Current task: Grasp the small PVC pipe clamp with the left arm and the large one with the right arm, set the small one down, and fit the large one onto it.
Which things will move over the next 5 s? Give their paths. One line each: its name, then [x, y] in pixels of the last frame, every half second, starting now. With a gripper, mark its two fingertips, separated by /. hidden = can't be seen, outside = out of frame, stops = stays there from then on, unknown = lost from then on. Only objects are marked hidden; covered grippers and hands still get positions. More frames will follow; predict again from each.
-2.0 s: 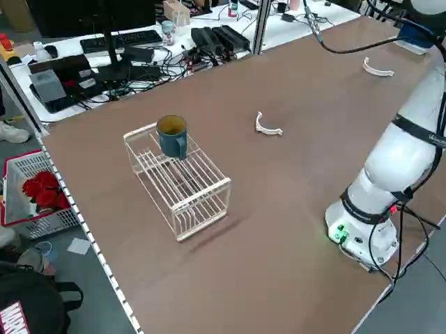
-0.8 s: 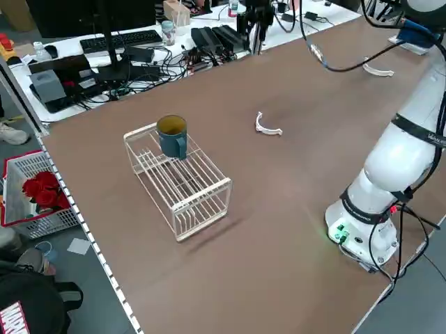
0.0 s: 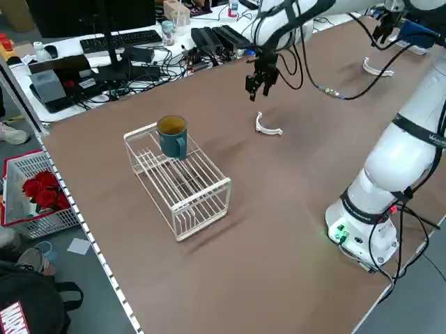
small white PVC pipe clamp: [268, 125] [268, 125] [268, 125] [267, 125] [267, 125] [282, 112] [306, 90] [327, 74] [332, 81] [337, 88] [339, 90]
left gripper: [252, 100]/[266, 95] [252, 113]/[265, 108] [253, 124]/[264, 119] [254, 126]/[263, 122] [255, 128]/[261, 124] [270, 116]/[275, 113] [295, 94]/[299, 91] [316, 79]/[320, 76] [322, 85]/[326, 82] [328, 91]/[333, 87] [327, 88]/[332, 83]
right gripper: [373, 46]/[382, 43] [369, 59]/[378, 56] [366, 69]/[374, 66] [367, 70]/[373, 67] [368, 71]/[372, 68] outside outside outside outside outside outside

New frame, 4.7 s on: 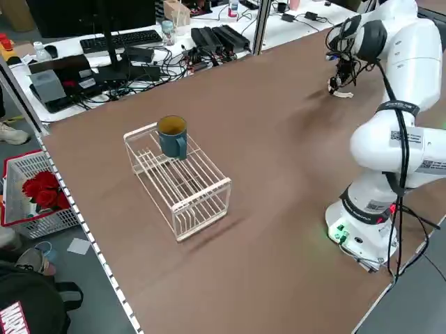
large white PVC pipe clamp: hidden hidden hidden hidden [353, 63] [342, 78] [338, 86] [338, 88] [339, 91] stops
left gripper: [331, 94]/[335, 90] [325, 83]/[330, 79] [318, 73]/[326, 67] [303, 58]/[313, 54] [276, 42]/[288, 39] [255, 32]/[272, 29] [247, 24]/[267, 19] stops
right gripper: outside outside outside outside [339, 64]/[343, 61] [330, 80]/[333, 77] [327, 88]/[330, 85] [327, 91]/[331, 87] stops

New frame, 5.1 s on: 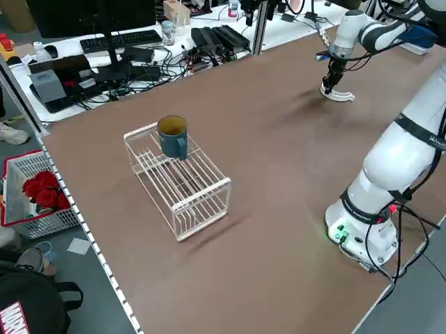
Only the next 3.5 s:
right gripper: [327, 94]/[330, 90] [329, 85]/[334, 81] [330, 76]/[338, 72] outside outside outside outside outside

